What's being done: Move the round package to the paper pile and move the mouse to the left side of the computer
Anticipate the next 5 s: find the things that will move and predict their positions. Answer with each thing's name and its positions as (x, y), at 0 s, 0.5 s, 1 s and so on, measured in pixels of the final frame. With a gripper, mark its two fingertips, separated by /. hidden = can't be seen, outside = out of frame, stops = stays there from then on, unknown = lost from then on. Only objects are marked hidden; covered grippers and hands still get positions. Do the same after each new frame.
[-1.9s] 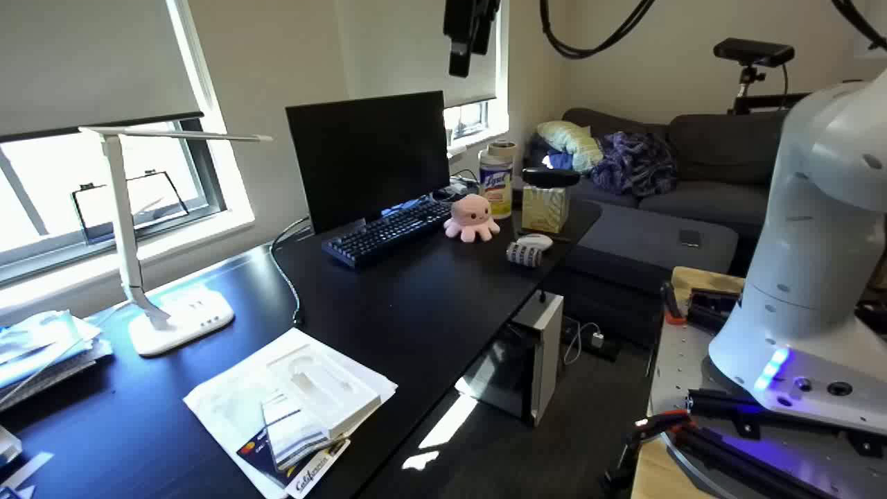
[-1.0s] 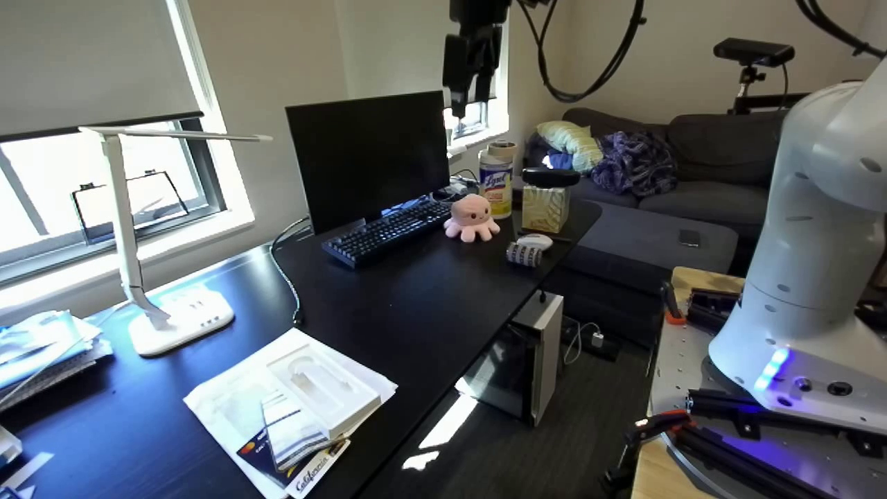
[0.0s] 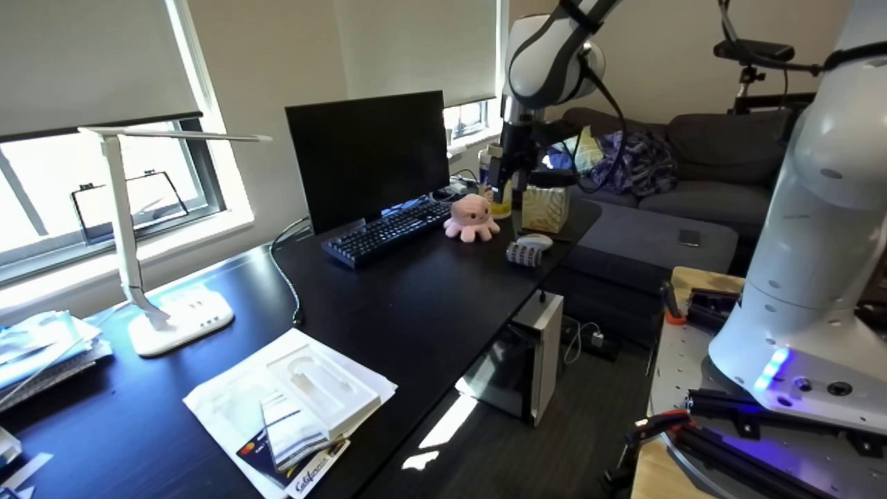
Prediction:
round patterned package: (524, 255) (524, 255) (524, 255) (524, 255) (524, 255) (524, 255) (524, 255) (522, 255) (491, 247) (464, 250) (424, 272)
gripper: (521, 191)/(499, 202) (543, 211)/(528, 224) (544, 220)/(529, 232) (537, 223)/(524, 236) (535, 237)/(522, 251) (533, 250)/(519, 264) (531, 255)/(520, 265) (526, 259)/(520, 266) (497, 250)/(492, 257) (460, 259)/(455, 267) (426, 278)/(420, 285)

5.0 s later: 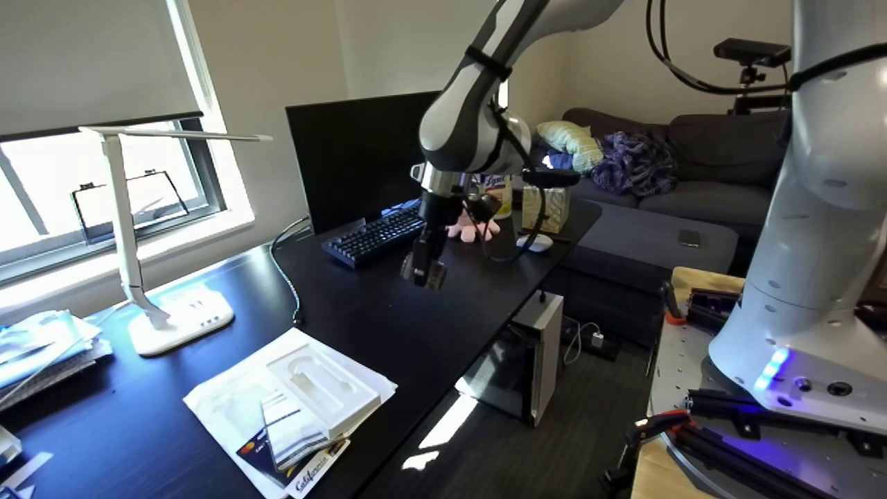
round patterned package: (424, 272) (372, 294) (367, 290) (330, 295) (248, 356) (235, 382) (239, 381) (249, 390) (248, 396) (236, 405) (236, 406)
gripper: (426, 278)/(420, 285) (376, 300)/(367, 309) (373, 296)/(364, 305) (341, 298)/(328, 314) (264, 358)/(242, 381) (248, 383)/(224, 403) (251, 382)/(226, 399) (262, 390)/(238, 406) (266, 384)/(226, 411) (257, 371)/(201, 407) (245, 280)/(188, 314)

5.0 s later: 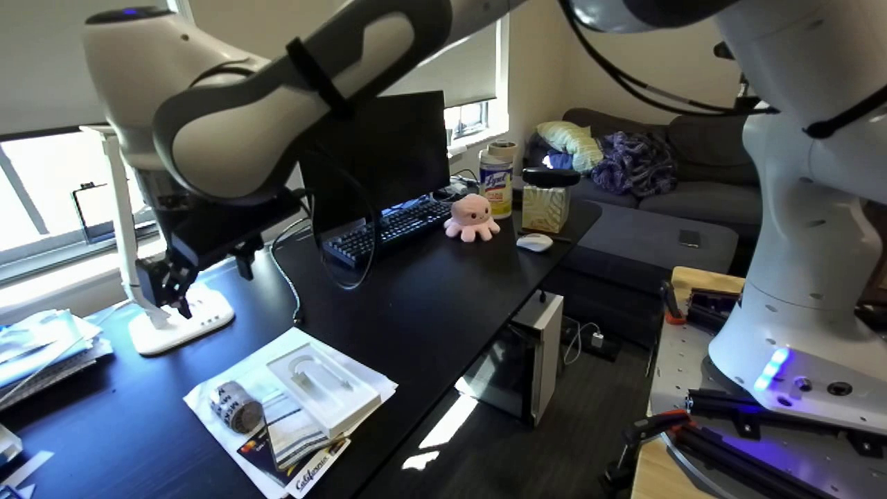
gripper: (245, 280)/(188, 314) (316, 225)/(270, 253) (413, 194)/(381, 216) (477, 170)/(458, 188) (478, 178)/(460, 197) (527, 207)/(514, 226) (543, 217)/(534, 233) (551, 212)/(540, 227) (551, 214)/(540, 230) (554, 220)/(539, 233) (553, 227)/(537, 240)

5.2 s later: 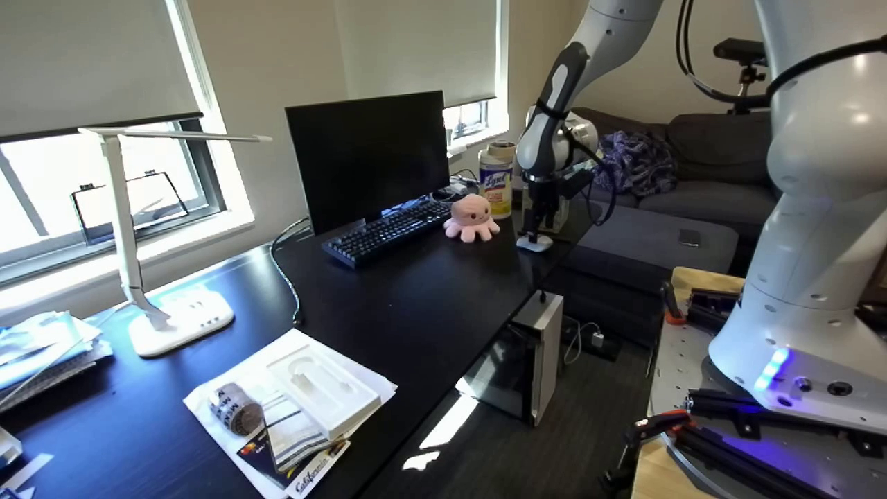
white computer mouse: (534, 243) (534, 242) (534, 241) (499, 248) (447, 258) (423, 258) (411, 288) (402, 322) (404, 334) (403, 348) (397, 353)
gripper: (549, 228)/(534, 242) (545, 236)/(533, 248) (543, 239)/(533, 249) (518, 244)/(511, 255) (459, 252)/(456, 270) (427, 250)/(422, 270) (423, 274)/(415, 293) (414, 322)/(396, 341) (423, 326)/(403, 344) (417, 346)/(392, 364) (410, 352)/(384, 370)

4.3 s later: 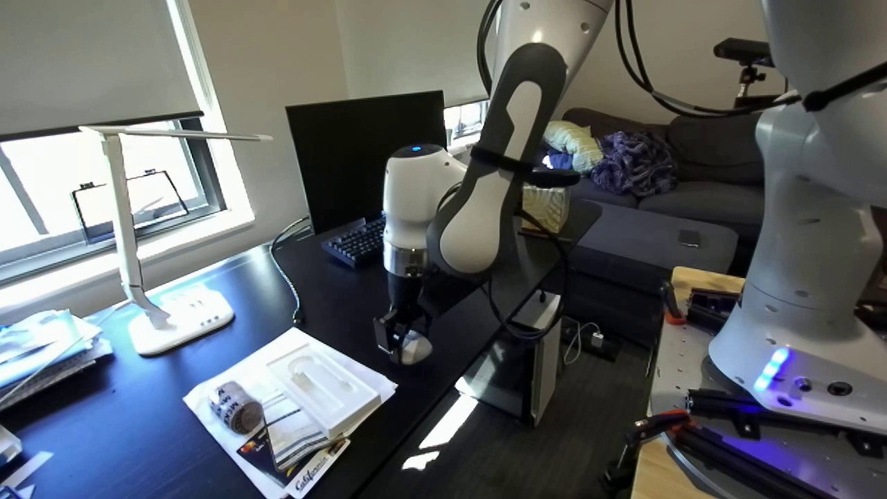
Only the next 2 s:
white computer mouse: (405, 347) (399, 352) (393, 357) stops
gripper: (421, 341)/(397, 359) (412, 351)/(386, 369) (409, 351)/(380, 372) (410, 342)/(375, 372) (438, 276)/(413, 307)

